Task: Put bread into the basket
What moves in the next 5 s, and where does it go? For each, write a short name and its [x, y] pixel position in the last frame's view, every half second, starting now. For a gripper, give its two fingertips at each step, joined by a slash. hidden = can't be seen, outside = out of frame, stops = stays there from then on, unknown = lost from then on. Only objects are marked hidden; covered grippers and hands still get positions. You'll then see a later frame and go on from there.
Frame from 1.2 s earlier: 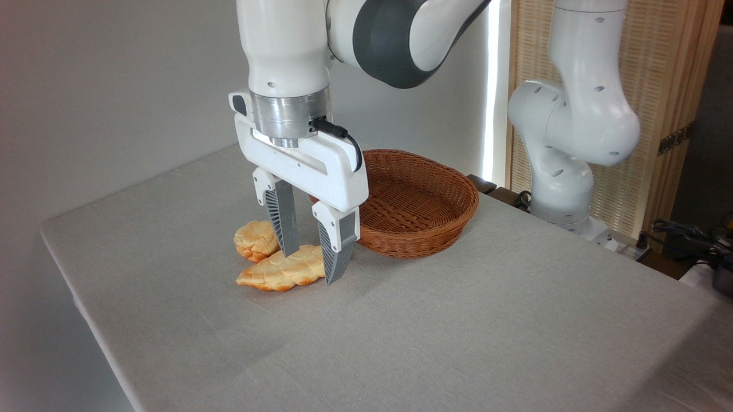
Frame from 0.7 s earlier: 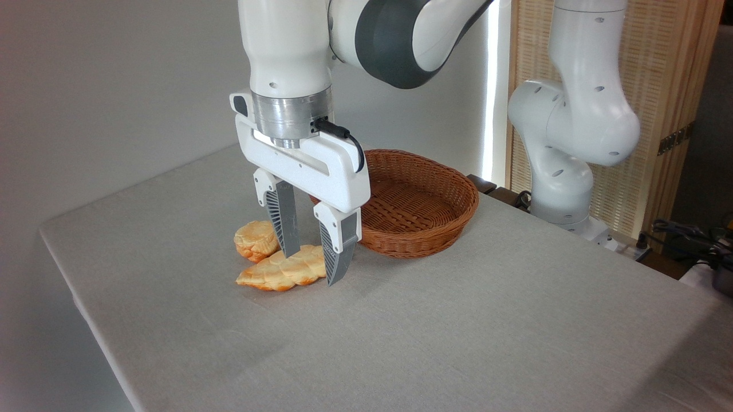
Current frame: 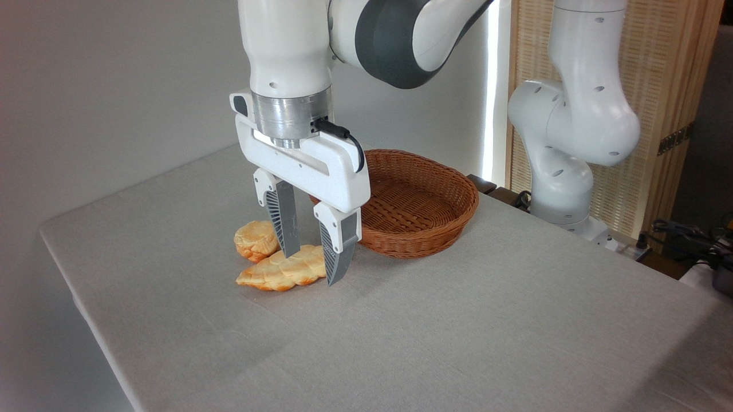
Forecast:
round bread roll: [258, 240] [258, 240] [258, 240] [258, 240] [258, 240] [258, 240] [258, 240] [258, 240] [258, 239] [258, 237] [260, 206]
robot gripper: [290, 256]/[333, 285] [290, 256]/[333, 285] [286, 254]/[327, 283] [282, 253]/[320, 280] [278, 251]/[314, 278] [265, 244]/[297, 271] [252, 238]/[280, 264] [239, 231]/[263, 256] [242, 233]/[263, 255] [244, 234]/[260, 250] [248, 204]/[263, 218]

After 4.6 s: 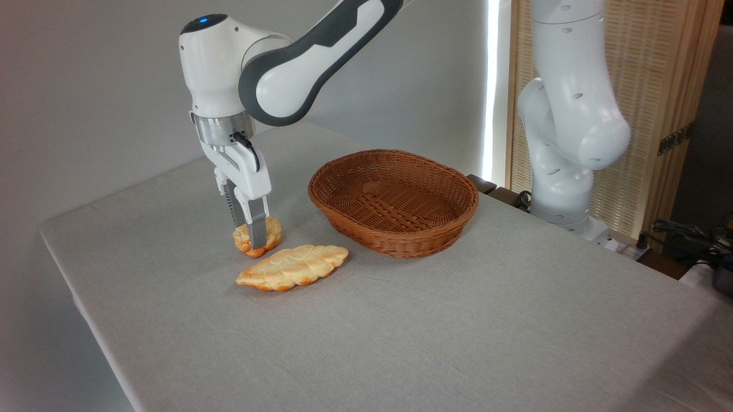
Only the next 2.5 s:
round bread roll: [258, 236] [261, 198] [320, 162] [387, 180] [406, 192] [395, 208]
robot gripper: [244, 233]/[259, 248] [249, 197]/[263, 211] [307, 165]/[324, 175] [323, 154]/[347, 167] [300, 170]/[329, 187] [278, 207]/[314, 231]

